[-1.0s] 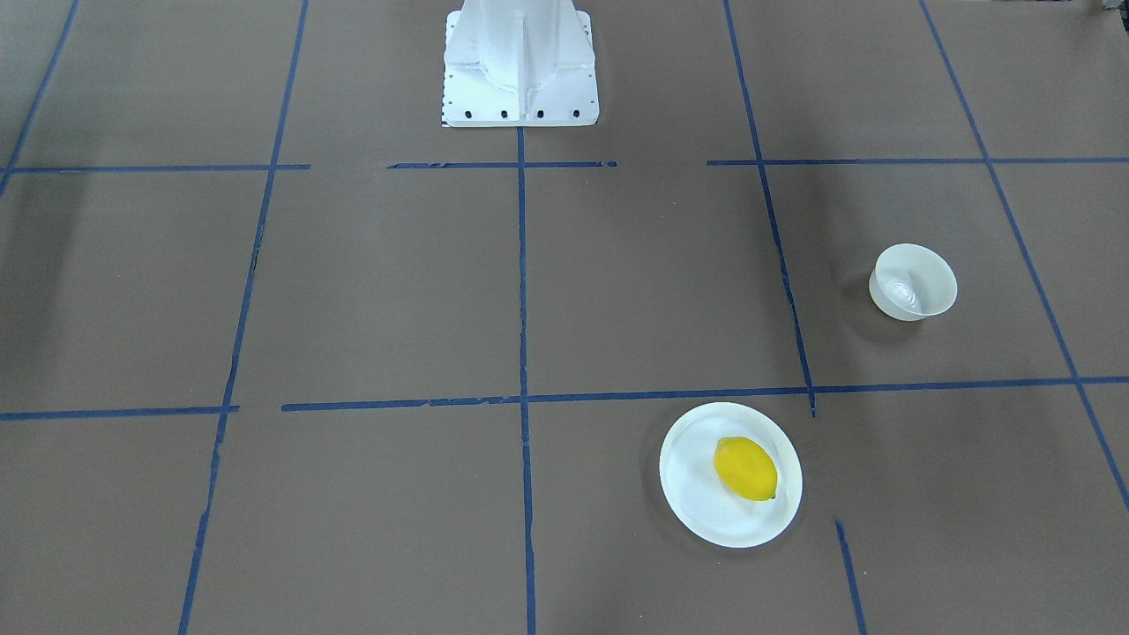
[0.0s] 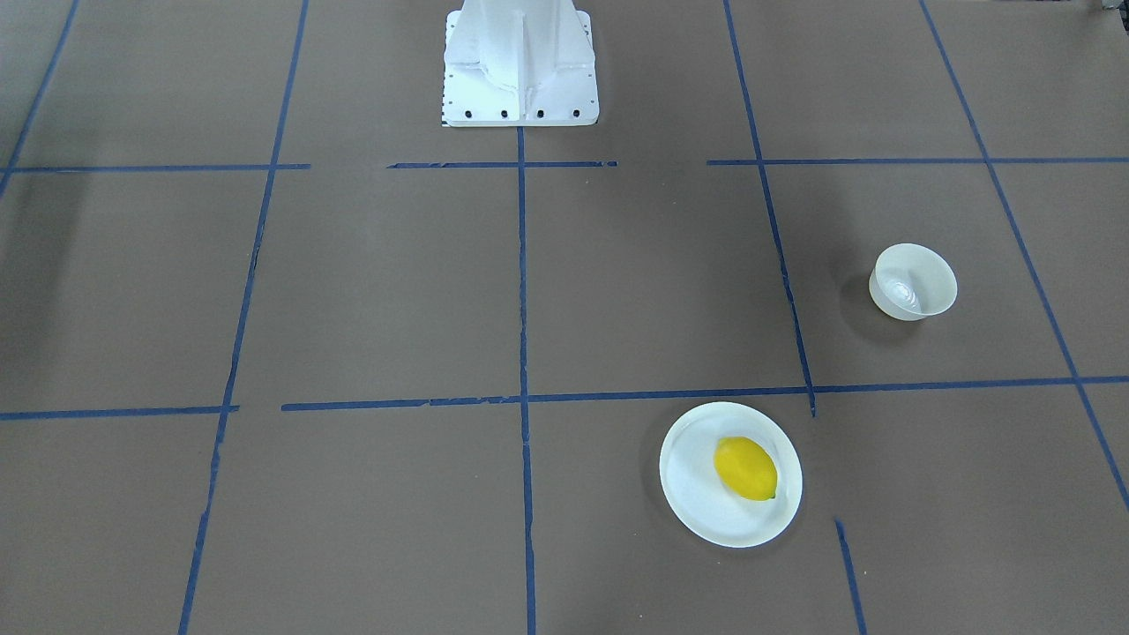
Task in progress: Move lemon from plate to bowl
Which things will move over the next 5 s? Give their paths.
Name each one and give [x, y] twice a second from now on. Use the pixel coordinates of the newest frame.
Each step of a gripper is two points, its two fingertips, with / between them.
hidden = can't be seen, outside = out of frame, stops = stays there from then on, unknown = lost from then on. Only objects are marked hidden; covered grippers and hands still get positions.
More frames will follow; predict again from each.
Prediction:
yellow lemon: [746, 469] [746, 469] [746, 469] [746, 469] [746, 469] [746, 469] [746, 469] [748, 475] [775, 452] [843, 380] [911, 307]
robot's left gripper: outside/[1116, 289] [1079, 335]/[997, 319] [938, 334]/[866, 326] [849, 412]/[780, 416] [809, 475]/[743, 486] [789, 473]/[726, 485] [769, 459]/[708, 472] [762, 456]/[704, 468] [768, 467]/[722, 477] [830, 403]/[782, 409] [909, 303]/[863, 305]

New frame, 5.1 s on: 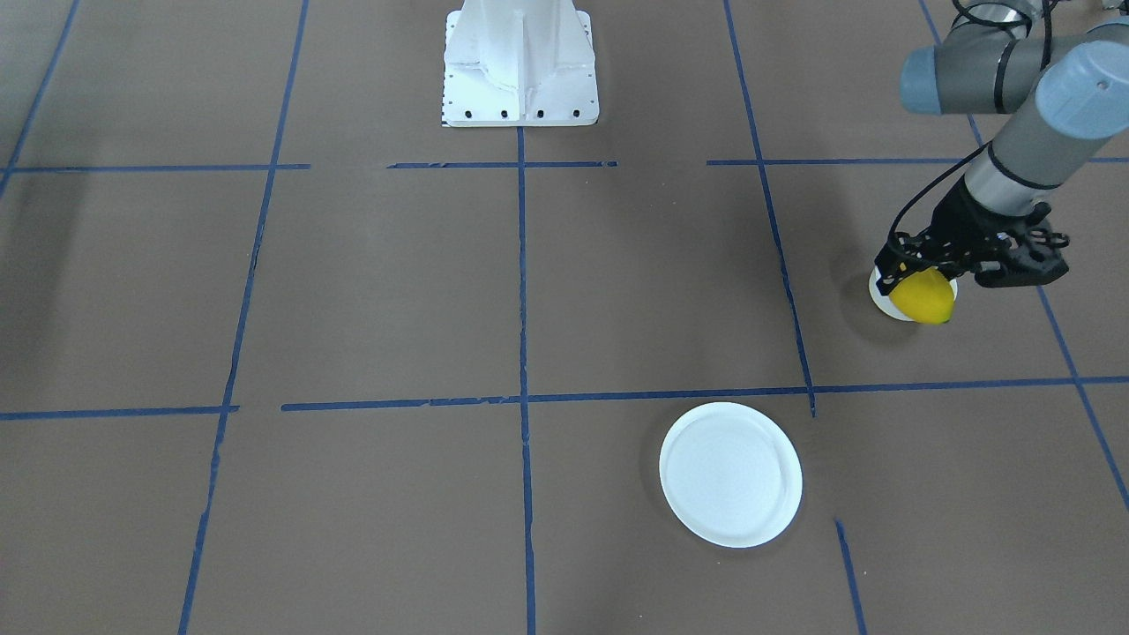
yellow lemon: [923, 295] [934, 277] [945, 260] [936, 261] [921, 268] stops
robot's left gripper: [924, 290]/[879, 292] [963, 253]/[921, 254] [949, 253]/[908, 254] [951, 256]/[896, 257] [964, 256]/[906, 246] [1092, 258]/[1025, 241] outside outside stops

